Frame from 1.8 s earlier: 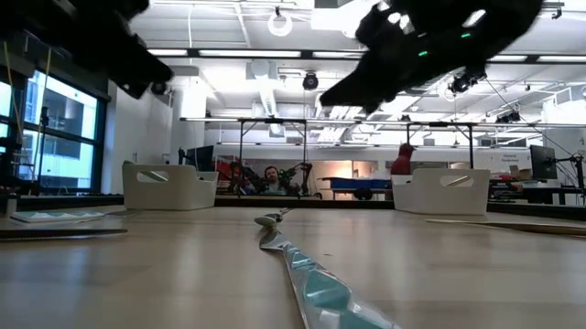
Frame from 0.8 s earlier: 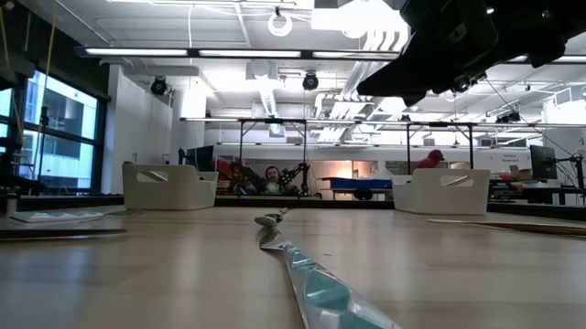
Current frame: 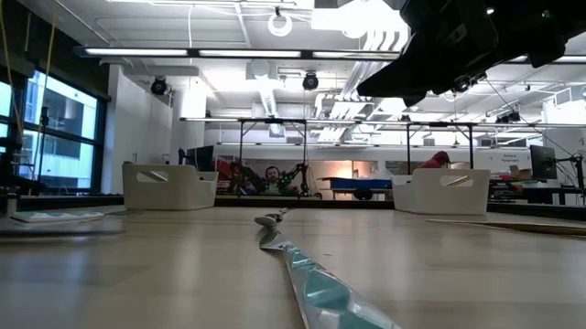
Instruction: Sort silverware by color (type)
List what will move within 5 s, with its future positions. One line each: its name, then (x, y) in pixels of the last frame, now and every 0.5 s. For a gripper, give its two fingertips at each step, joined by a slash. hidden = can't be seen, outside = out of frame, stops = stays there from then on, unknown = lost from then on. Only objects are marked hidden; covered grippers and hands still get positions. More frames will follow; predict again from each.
teal patterned knife: (47, 234) (27, 239) (50, 138) (148, 60) (229, 19) (251, 30) (254, 26) (254, 16) (251, 8) (298, 28) (365, 39)
robot's left gripper: outside outside outside (125, 6)/outside (257, 19)/(257, 15) (267, 26)/(266, 22) (265, 21)/(264, 17) (264, 21)/(263, 16) (266, 27)/(262, 4) (260, 13)/outside (262, 48)/(259, 34)
robot's right gripper: (357, 91)/(357, 91) (357, 91)/(357, 91) (357, 93)/(357, 93) (362, 103)/(362, 103) (356, 25)/(355, 24) (289, 43)/(287, 21) (266, 25)/(263, 2) (255, 27)/(254, 18) (254, 28)/(254, 28) (292, 48)/(292, 47) (342, 37)/(342, 37)

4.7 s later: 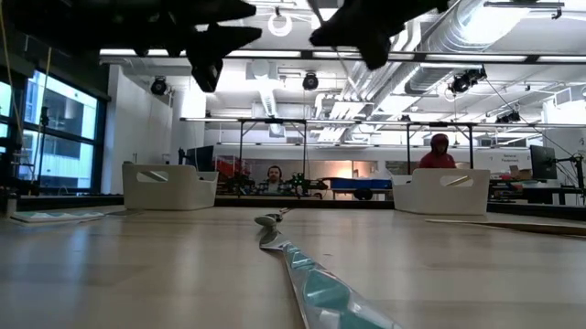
teal patterned knife: (330, 40) (389, 38) hidden hidden hidden hidden hidden hidden hidden hidden hidden
gold knife: (524, 227) (524, 227) (524, 227) (524, 227) (524, 227) (524, 227) (524, 227) (524, 227) (524, 227) (526, 225) (509, 198)
robot's left gripper: (261, 31)/(256, 13) (260, 57)/(258, 44) (257, 63)/(255, 52) (255, 61)/(253, 50) (255, 62)/(253, 51) (252, 76)/(249, 66) (244, 96)/(241, 87) (240, 98)/(237, 89) stops
robot's right gripper: (312, 41)/(312, 41) (371, 46)/(371, 46) (520, 17)/(520, 18) outside outside outside (473, 128)/(473, 129) (503, 190)/(506, 192) (496, 218)/(501, 220) (498, 234)/(499, 234) (465, 190)/(465, 190)

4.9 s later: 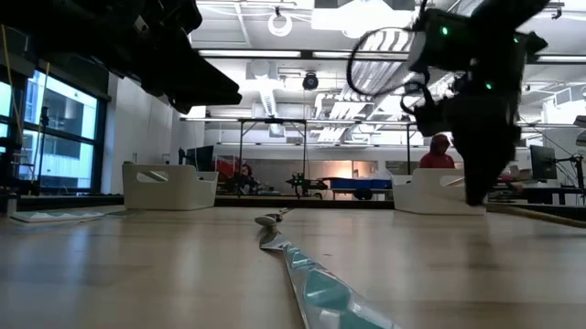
gold knife: (520, 213) (465, 137) (459, 161) (454, 180) stops
green-handled knife: (269, 219) (269, 219) (269, 219) (269, 219) (269, 219) (269, 219) (269, 219) (269, 219) (269, 219) (269, 219) (256, 218)
robot's left gripper: (240, 98)/(237, 90) (240, 98)/(237, 90) (240, 97)/(237, 89) (244, 102)/(242, 95) (245, 103)/(243, 97) (241, 110)/(238, 104) (229, 109)/(227, 108) (257, 149)/(246, 146) (286, 185)/(268, 185) (308, 179)/(305, 177) (288, 229)/(287, 231)
robot's right gripper: (471, 205)/(471, 205) (426, 130)/(426, 130) (434, 152)/(434, 152) (437, 172)/(438, 172) (419, 151)/(423, 152) (385, 130)/(385, 130) (372, 82)/(372, 83) (372, 80)/(372, 80) (372, 92)/(372, 93) stops

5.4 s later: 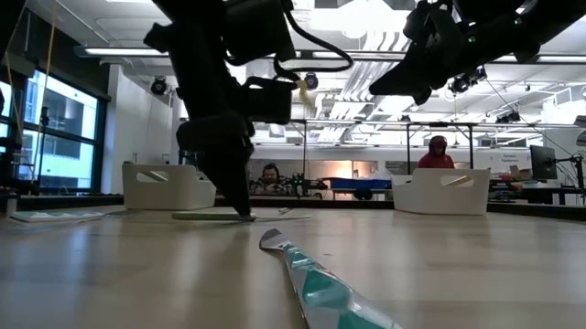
green-handled knife: (238, 217) (238, 217) (237, 216) (241, 199) (188, 145) hidden hidden hidden hidden hidden hidden
robot's left gripper: (245, 210)/(245, 213) (226, 206)/(228, 210) (227, 218)/(230, 222) (217, 225)/(218, 226) (196, 141)/(197, 140) (161, 140)/(162, 140) (161, 149)/(161, 149) (202, 138)/(203, 138) (210, 159)/(211, 162) (218, 165)/(219, 176) (217, 163)/(217, 169)

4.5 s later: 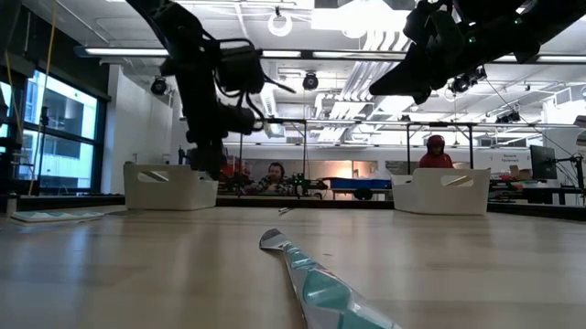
green-handled knife: hidden hidden hidden (207, 121) (232, 115) (244, 112) (254, 109) (256, 90) (252, 65) (253, 62) (253, 60)
robot's left gripper: (218, 165)/(219, 176) (217, 163)/(217, 169) (215, 131)/(215, 131) (210, 76)/(211, 76) (227, 54)/(227, 54) (236, 58)/(236, 58) (243, 53)/(243, 53) (221, 56)/(223, 52) (223, 71)/(232, 71) (235, 80)/(251, 78) (247, 81)/(261, 81)
robot's right gripper: (370, 90)/(370, 91) (370, 91)/(370, 92) (370, 91)/(370, 91) (355, 78)/(355, 80) (277, 82)/(280, 93) (237, 81)/(238, 88) (235, 75)/(235, 76) (251, 62)/(251, 62) (254, 33)/(254, 33) (259, 24)/(259, 24) (261, 23)/(261, 23)

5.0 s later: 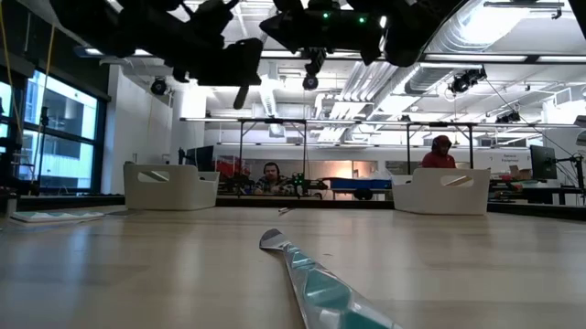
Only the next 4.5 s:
green-handled knife: (254, 60) (250, 60) (213, 63) (179, 88) (148, 133) (139, 152) (140, 161) (142, 171) stops
robot's left gripper: (246, 82)/(260, 81) (253, 82)/(258, 83) (230, 73)/(233, 74) (167, 128)/(169, 128) (149, 159)/(151, 159) (142, 172)/(144, 172) (133, 168)/(135, 168) (131, 168)/(137, 168) (171, 126)/(174, 126) (203, 86)/(203, 86)
robot's right gripper: (261, 24)/(261, 24) (260, 21)/(260, 21) (255, 33)/(259, 39) (257, 79)/(257, 80) (253, 84)/(253, 85) (250, 87)/(250, 87) (251, 89)/(251, 89) (251, 89)/(251, 89) (257, 93)/(257, 93) (281, 142)/(281, 142)

